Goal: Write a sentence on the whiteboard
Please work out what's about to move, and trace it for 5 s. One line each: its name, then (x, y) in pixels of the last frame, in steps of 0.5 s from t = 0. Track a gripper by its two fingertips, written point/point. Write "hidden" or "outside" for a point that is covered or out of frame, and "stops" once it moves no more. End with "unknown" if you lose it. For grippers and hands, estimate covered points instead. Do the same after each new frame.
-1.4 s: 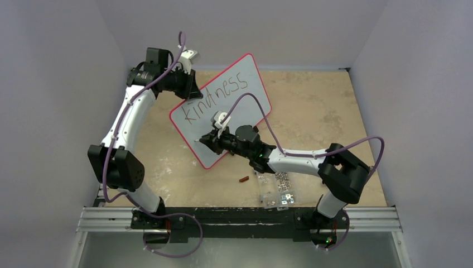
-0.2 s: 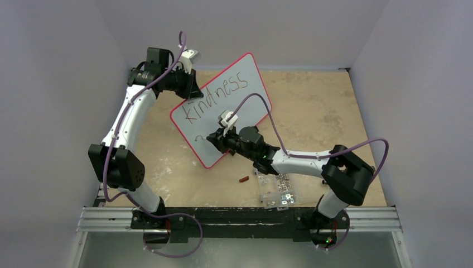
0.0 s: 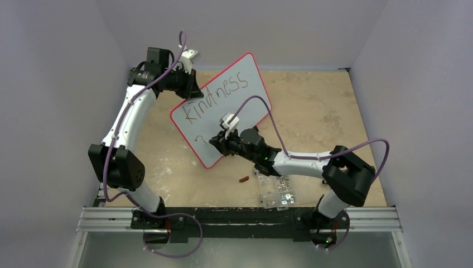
white marker pen: (214, 141) (212, 138) (211, 135) (207, 134) (203, 134) (206, 133) (212, 131) (215, 130) (218, 138) (217, 134) (216, 128)
robot's right gripper: (211, 139)/(212, 138) (212, 137)/(213, 136) (209, 131)/(211, 130) (203, 130)/(204, 129) (200, 131)/(202, 130) (203, 130)/(204, 129) (211, 128)/(212, 127) (213, 128)/(215, 127) (216, 135)/(217, 134) (215, 133)/(216, 132) (213, 126)/(214, 125)

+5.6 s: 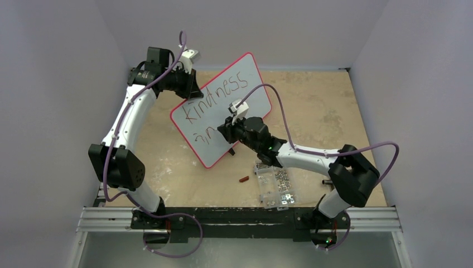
white marker pen: (221, 129) (225, 130) (231, 119) (231, 116) (229, 116) (227, 117) (227, 109) (229, 115) (229, 121) (226, 121) (228, 115)
robot's right gripper: (219, 126)/(221, 125) (223, 128)/(224, 127) (232, 116)/(233, 115) (226, 111)/(227, 110) (222, 112)/(224, 111) (224, 115)/(226, 114) (225, 107)/(227, 106) (227, 111)/(228, 110) (228, 123)/(230, 122) (221, 116)/(222, 115) (229, 111)/(230, 111)

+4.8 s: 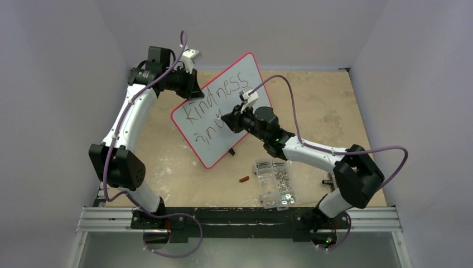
white marker pen: (225, 118) (235, 109) (234, 110) (232, 112) (233, 114) (233, 111) (233, 109) stops
robot's right gripper: (223, 116)/(224, 115) (235, 107)/(236, 106) (231, 109)/(232, 108) (231, 111)/(232, 110) (232, 113)/(233, 112) (230, 106)/(232, 105) (232, 106)/(233, 106) stops

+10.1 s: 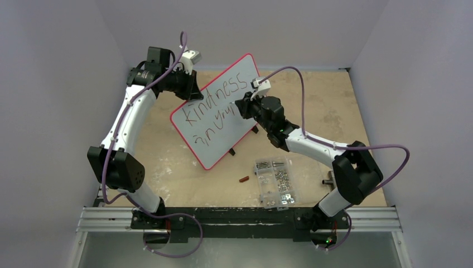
white marker pen: (239, 102) (240, 106) (240, 110) (246, 108) (242, 119) (233, 134) (228, 141) (224, 140) (221, 138) (223, 143) (228, 153)
robot's right gripper: (237, 101)/(239, 100) (238, 105)/(239, 105) (237, 110)/(239, 109) (244, 105)/(245, 104) (244, 122)/(245, 121) (230, 136)/(231, 135) (226, 140)/(227, 139) (222, 140)/(223, 138) (218, 136)/(220, 135) (222, 143)/(223, 142) (225, 152)/(226, 151)

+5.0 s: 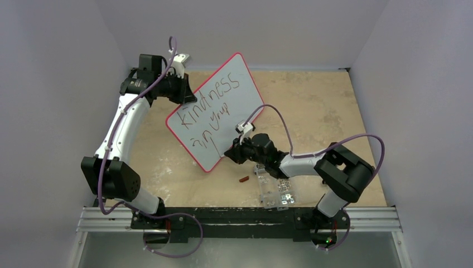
white marker pen: (228, 153) (225, 147) (222, 141) (226, 143) (230, 146) (233, 141) (233, 135) (231, 134) stops
robot's right gripper: (225, 152)/(226, 151) (220, 143)/(221, 142) (220, 139)/(221, 138) (223, 136)/(224, 136) (229, 143)/(230, 143) (230, 135)/(231, 135) (230, 133)/(232, 132) stops

